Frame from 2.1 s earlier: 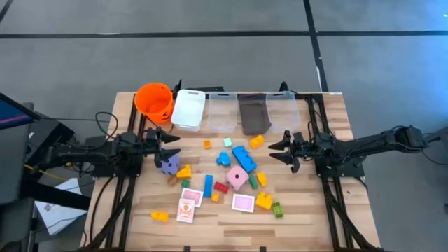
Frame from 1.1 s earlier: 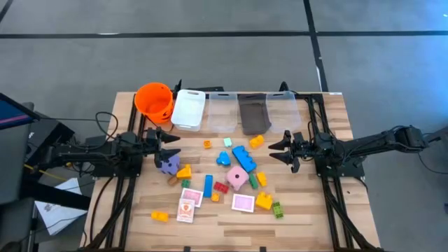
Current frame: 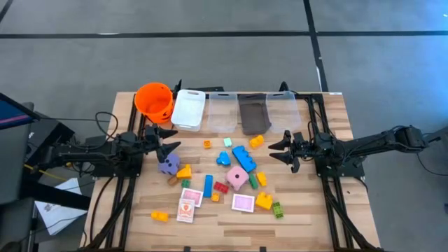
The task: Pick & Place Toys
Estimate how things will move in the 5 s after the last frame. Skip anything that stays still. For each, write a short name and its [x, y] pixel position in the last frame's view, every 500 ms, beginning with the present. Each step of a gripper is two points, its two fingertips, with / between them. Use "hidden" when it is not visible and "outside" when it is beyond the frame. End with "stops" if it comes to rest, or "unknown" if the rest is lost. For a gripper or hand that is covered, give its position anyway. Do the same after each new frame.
robot's right gripper: [269, 154]/[268, 147] [269, 154]/[268, 147] [269, 154]/[268, 147] [269, 154]/[268, 147] [269, 154]/[268, 147] [269, 154]/[268, 147] [269, 154]/[268, 148] [268, 150]/[268, 144] [267, 145]/[267, 140] [256, 149]/[258, 142] [255, 148]/[258, 137]

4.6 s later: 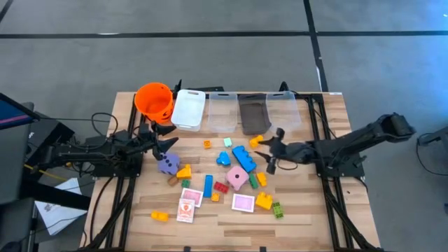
robot's right gripper: [254, 150]/[257, 142] [253, 149]/[257, 138] [246, 146]/[255, 139] [248, 153]/[260, 144] [255, 150]/[270, 141] [251, 161]/[266, 150] [253, 159]/[269, 150] [261, 155]/[277, 150] [261, 159]/[274, 153] [261, 158]/[274, 151] [265, 156]/[277, 149]

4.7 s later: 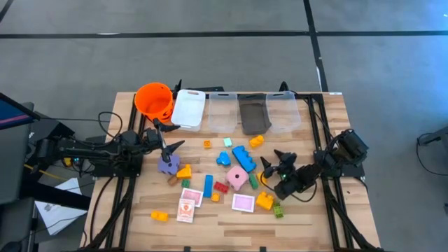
robot's right gripper: [263, 156]/[276, 150] [262, 160]/[274, 151] [259, 158]/[272, 149] [254, 158]/[267, 149] [256, 146]/[270, 140] [252, 148]/[266, 140] [248, 150]/[261, 142] [245, 142]/[259, 136] [247, 140]/[259, 137] [245, 144]/[253, 141] [246, 143]/[250, 141]

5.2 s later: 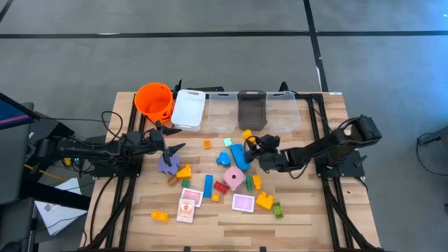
yellow rounded block: [249, 137] [264, 118] [279, 119] [284, 119] stops
robot's right gripper: [247, 138]/[252, 136] [268, 115]/[274, 113] [275, 112]/[289, 110] [256, 149]/[266, 139] [249, 174]/[258, 168] [243, 182]/[255, 176] [250, 180]/[264, 176] [253, 182]/[267, 180] [253, 184]/[266, 182] [258, 182]/[265, 180] [268, 178]/[279, 177]

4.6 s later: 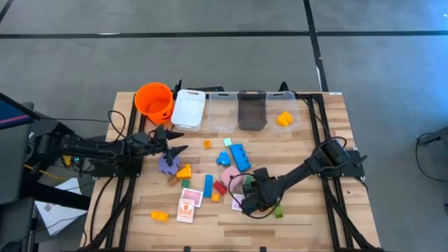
narrow yellow block: hidden hidden [269, 170] hidden hidden hidden hidden hidden [273, 133] hidden hidden
robot's right gripper: [258, 182]/[266, 180] [273, 179]/[284, 178] [263, 181]/[274, 181] [259, 171]/[270, 172] [265, 168]/[275, 170] [264, 166]/[274, 167] [264, 163]/[270, 163] [272, 157]/[279, 158] [270, 134]/[277, 134] [287, 99]/[294, 99] [277, 94]/[284, 93]

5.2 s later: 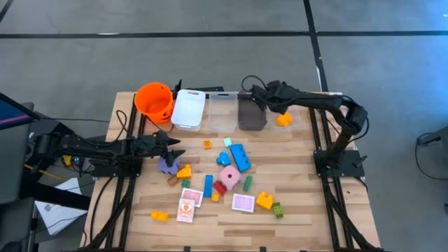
robot's right gripper: [277, 97]/[284, 96] [273, 100]/[281, 98] [256, 129]/[267, 123] [249, 175]/[258, 166] [250, 201]/[256, 190] [257, 202]/[264, 191] [256, 202]/[268, 187] [262, 210]/[273, 195] [258, 213]/[268, 198] [258, 210]/[266, 199] [257, 206]/[264, 196]

